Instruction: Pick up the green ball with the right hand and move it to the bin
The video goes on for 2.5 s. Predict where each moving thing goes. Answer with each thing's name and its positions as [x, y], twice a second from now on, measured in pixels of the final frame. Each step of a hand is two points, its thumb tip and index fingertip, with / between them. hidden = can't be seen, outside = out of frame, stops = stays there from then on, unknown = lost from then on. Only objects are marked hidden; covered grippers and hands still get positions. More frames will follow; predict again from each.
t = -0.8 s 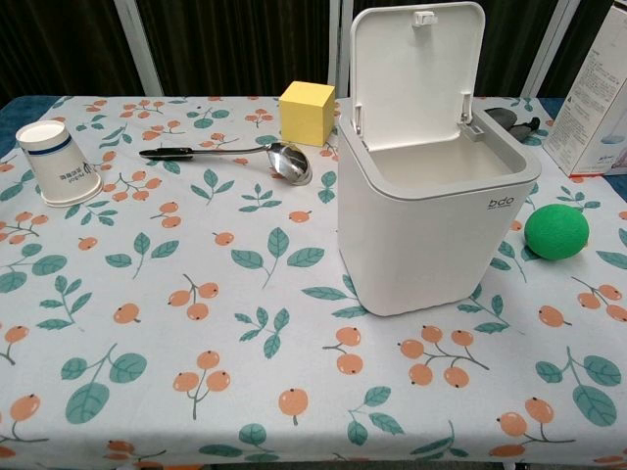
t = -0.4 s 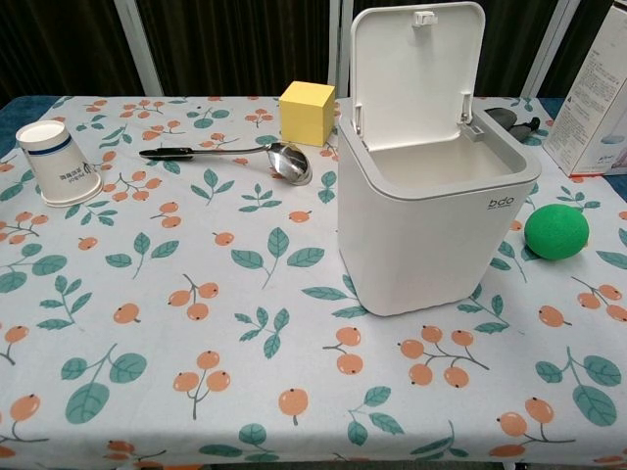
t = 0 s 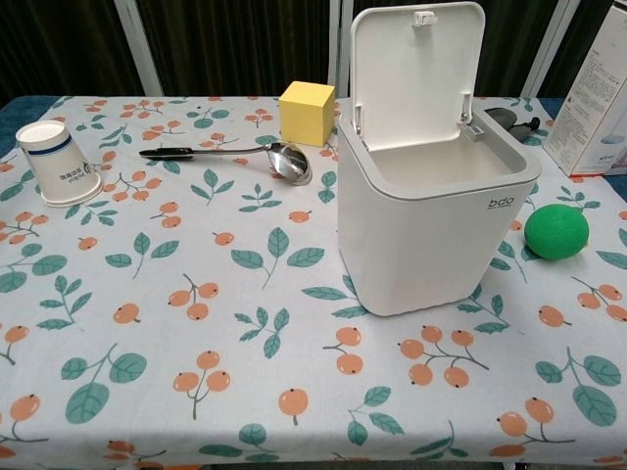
green ball: [556, 232] [556, 232] [559, 233] [574, 208] [598, 51] [488, 78]
robot hand: outside [585, 260]/[537, 164] [573, 258]/[531, 199] [581, 234]/[541, 190] [615, 92]/[565, 22] [501, 117]/[443, 52]

